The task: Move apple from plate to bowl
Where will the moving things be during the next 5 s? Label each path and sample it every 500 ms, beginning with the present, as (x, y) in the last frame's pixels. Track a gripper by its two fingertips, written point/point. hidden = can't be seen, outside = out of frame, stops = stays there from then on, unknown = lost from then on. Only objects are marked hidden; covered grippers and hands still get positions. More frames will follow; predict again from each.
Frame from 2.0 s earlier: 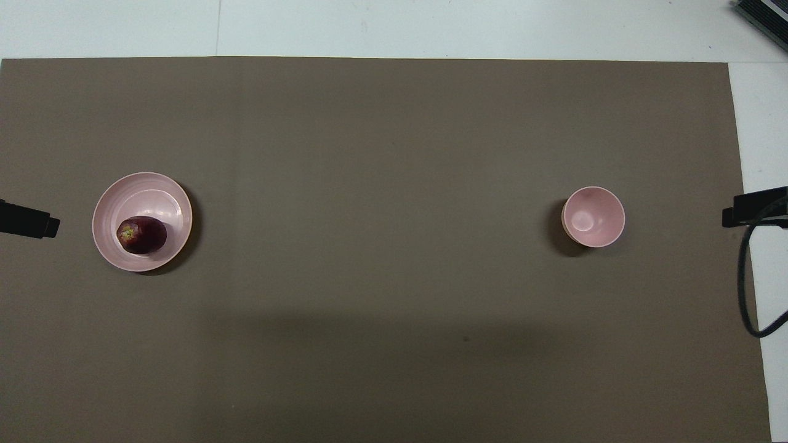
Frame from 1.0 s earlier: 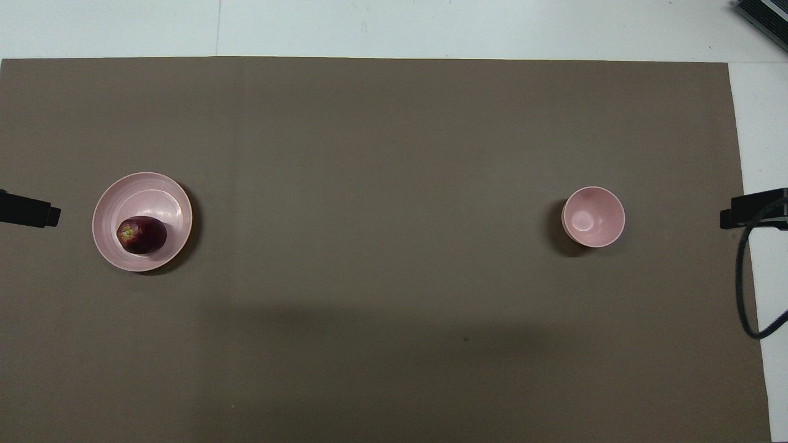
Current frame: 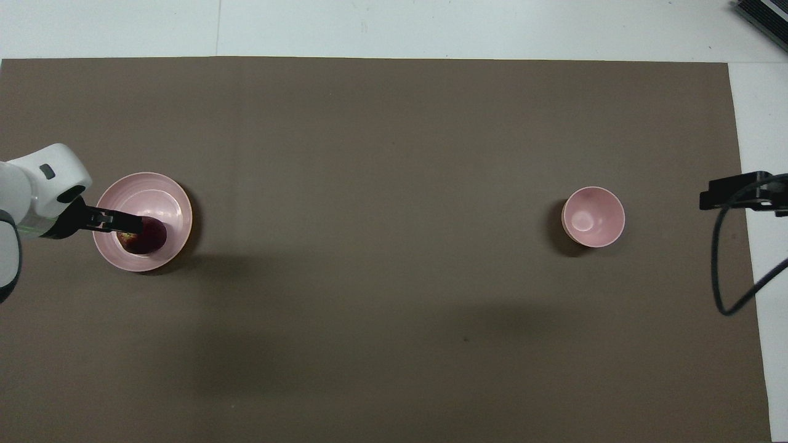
dark red apple: (142, 234) (142, 234) (143, 233) (150, 220) (189, 196) (255, 183) (304, 177) (324, 177) (335, 172) stops
robot's left gripper: (136, 225)/(85, 220) (151, 224)/(106, 221) (157, 231)/(120, 229) (158, 223)/(127, 220) (190, 183)/(165, 188) (265, 174)/(245, 181) (315, 165)/(293, 172) (331, 169)/(308, 175) (347, 161)/(323, 167) stops
robot's right gripper: (780, 209)/(708, 202) (624, 164)/(566, 165) (504, 182)/(451, 173) (455, 194)/(410, 166) (423, 202)/(386, 161) (380, 199)/(362, 145) (349, 197)/(340, 140) (345, 197)/(337, 139) (341, 201)/(332, 144) (339, 195)/(332, 148) (343, 193)/(335, 145)

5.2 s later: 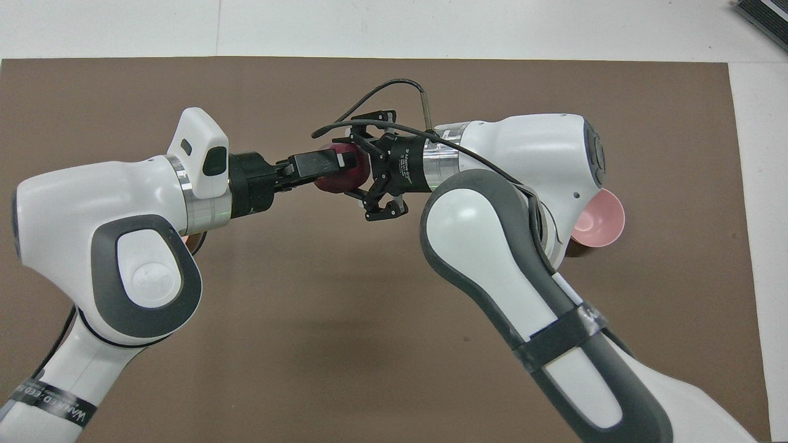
dark red apple: (341, 167) (341, 167) (341, 167) (345, 165) (351, 166) (401, 174) (464, 197) hidden hidden hidden hidden
robot's left gripper: (351, 157)/(318, 171) (352, 160)/(317, 172) (352, 160)/(318, 172) (353, 164)/(317, 174) (351, 167)/(313, 175) (348, 164)/(308, 173) (301, 185)/(254, 181) (259, 202)/(208, 193) (193, 189)/(134, 179) (139, 191)/(70, 182) (125, 199)/(52, 189)
robot's right gripper: (345, 190)/(337, 143) (345, 190)/(337, 143) (345, 189)/(337, 143) (349, 188)/(342, 142) (361, 190)/(351, 145) (413, 192)/(395, 152) (506, 197)/(470, 183) (570, 172)/(532, 184) (631, 178)/(596, 193) (617, 199)/(585, 214) (612, 203)/(581, 216)

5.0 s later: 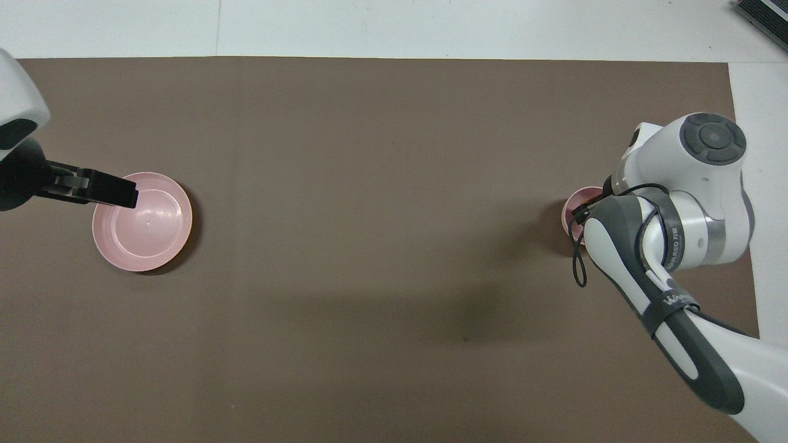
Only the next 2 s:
robot's left gripper: (130, 198)/(56, 188) (115, 206)/(42, 198) (110, 214)/(37, 204) (102, 213)/(28, 205) (102, 213)/(28, 205)
robot's right gripper: (613, 202)/(582, 215) (616, 200)/(575, 217) (626, 185)/(578, 197) (644, 192)/(586, 191) (771, 207)/(694, 198)

